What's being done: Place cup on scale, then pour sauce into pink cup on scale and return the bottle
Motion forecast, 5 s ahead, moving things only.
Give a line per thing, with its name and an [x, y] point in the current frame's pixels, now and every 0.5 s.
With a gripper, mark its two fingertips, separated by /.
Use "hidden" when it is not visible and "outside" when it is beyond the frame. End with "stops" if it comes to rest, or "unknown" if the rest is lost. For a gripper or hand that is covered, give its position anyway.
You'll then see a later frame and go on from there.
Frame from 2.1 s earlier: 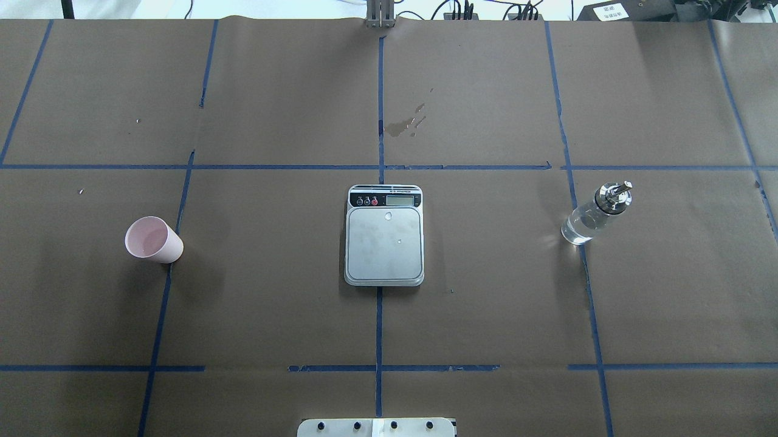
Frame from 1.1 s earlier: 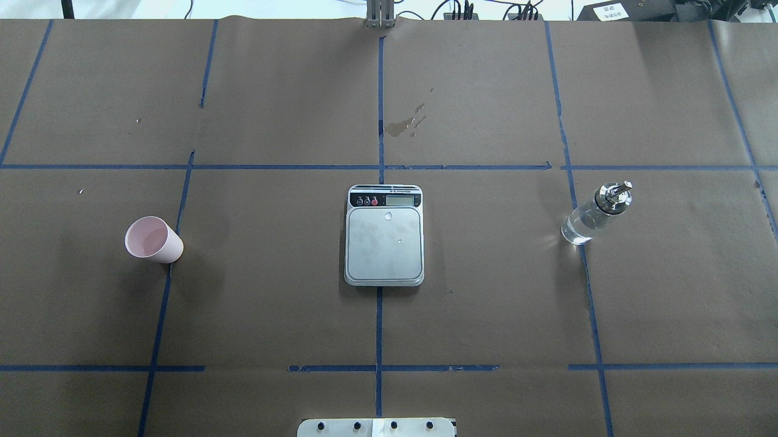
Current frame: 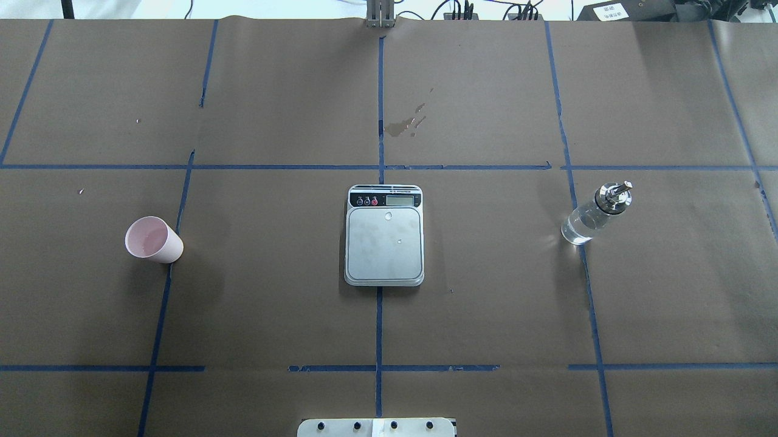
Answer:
pink cup: [154, 240] [154, 240] [154, 240] [154, 240] [154, 240] [159, 238] [177, 228] [238, 201] [299, 175] [349, 188] [372, 205]
robot's left gripper: outside [7, 95]/[43, 119] [103, 173]/[140, 188] [122, 206]/[157, 218] [132, 221]/[162, 231] [140, 224]/[158, 231] [151, 220]/[152, 220] [191, 182]/[192, 182] [281, 165]/[282, 165] [353, 189]/[354, 190] [362, 202]/[364, 202]

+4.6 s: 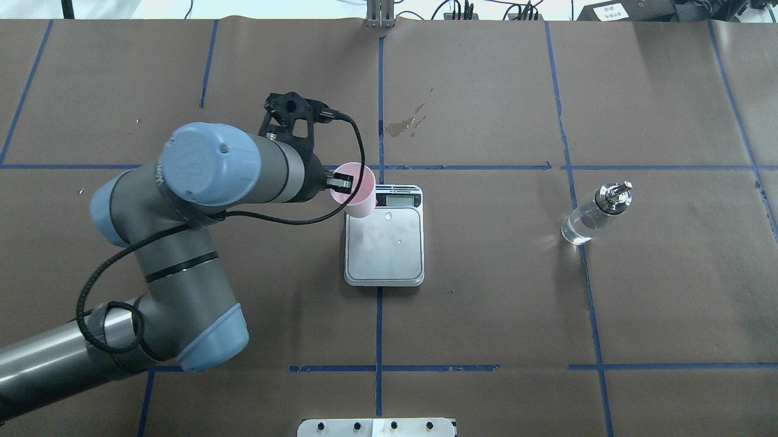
pink cup: [354, 189] [375, 207] [378, 213] [377, 217] stops
robot's left gripper: [356, 192]/[357, 192] [363, 202]/[364, 203] [365, 208]/[367, 208] [360, 208]/[374, 211] [323, 189]/[368, 199] [221, 119]/[266, 140] [10, 62]/[51, 96] outside outside stops
robot's right gripper: outside outside outside outside outside outside [777, 146]/outside [708, 173]/[757, 178] [665, 227]/[715, 231] [609, 263]/[658, 267] [579, 256]/[625, 258]

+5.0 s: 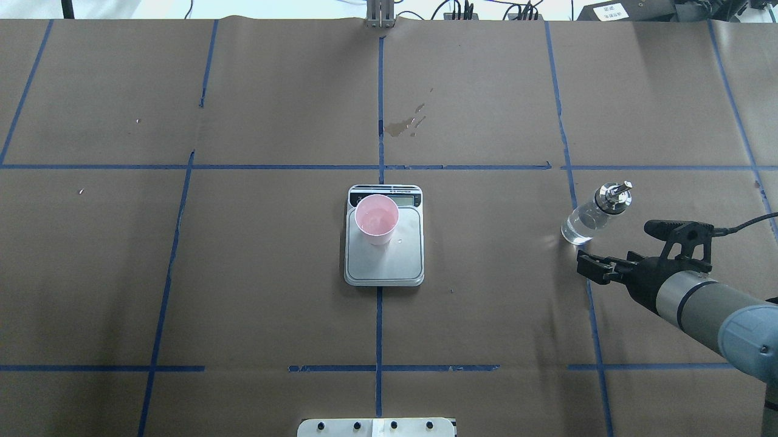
clear glass bottle with metal spout: [596, 215] [596, 215] [596, 215] [596, 215] [596, 215] [596, 214] [599, 207] [601, 182] [604, 167] [573, 165] [529, 168]
robot's right gripper: [579, 256]/[625, 258] [574, 245]/[618, 246] [576, 235]/[621, 233] [578, 224]/[624, 222] [567, 213]/[612, 211] [571, 210]/[615, 207] [578, 200]/[610, 199] [577, 173]/[611, 170] [580, 159]/[615, 154] [572, 164]/[608, 155] [527, 162]/[561, 147]

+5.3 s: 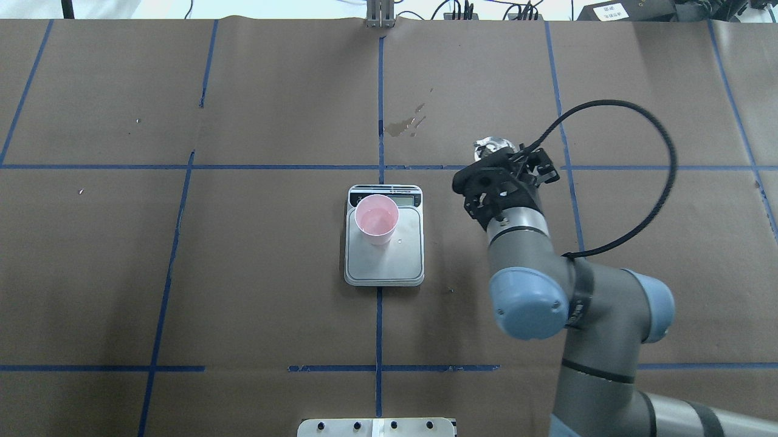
clear glass bottle with metal spout: [503, 169] [486, 172] [480, 169] [474, 164] [468, 165] [468, 161] stops
robot's right gripper: [487, 169]/[519, 152] [465, 175]/[491, 154] [467, 173]/[484, 150] [463, 170]/[471, 146] [459, 171]/[461, 148] [463, 168]/[458, 145] stops

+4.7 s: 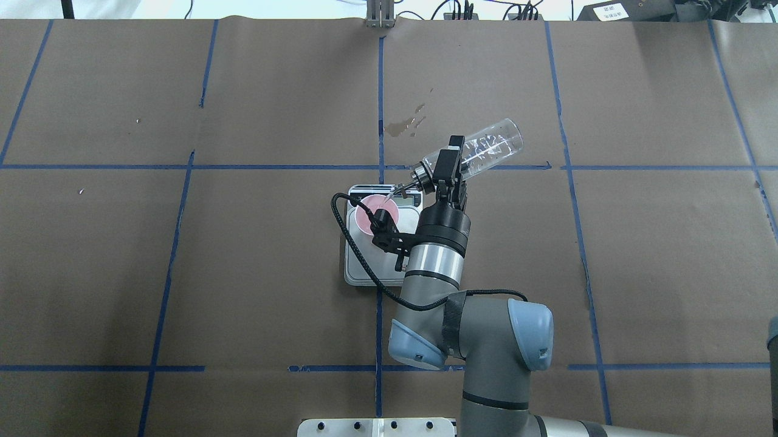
clear glass bottle with metal spout: [469, 155] [468, 155] [472, 164] [476, 174] [517, 188] [563, 202] [576, 209] [583, 214] stops
robot's right gripper: [461, 163]/[457, 140] [460, 165]/[467, 141] [457, 176]/[484, 157] [458, 178]/[494, 165] [496, 184]/[531, 181] [544, 197]/[578, 196] [556, 201]/[589, 203] [564, 205]/[597, 207] [566, 207]/[599, 209] [568, 208]/[601, 210] [563, 210]/[611, 213]

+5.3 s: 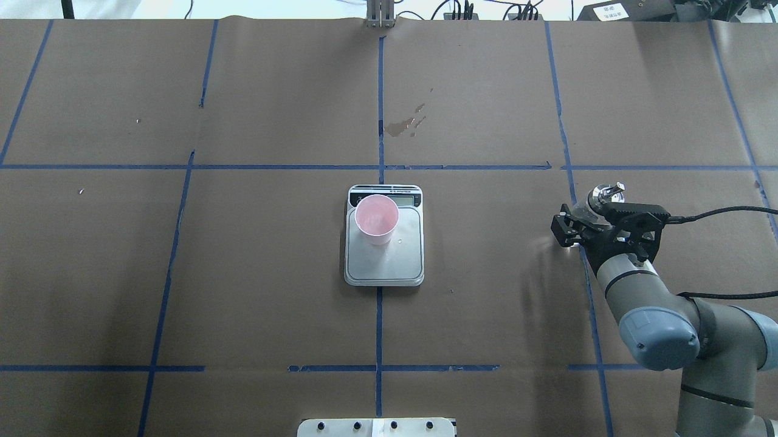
robot's right gripper: [562, 211]/[610, 214] [559, 229]/[606, 229] [563, 248]/[612, 246] [596, 266]/[644, 260] [655, 236]/[703, 226] [760, 203]/outside outside outside outside stops

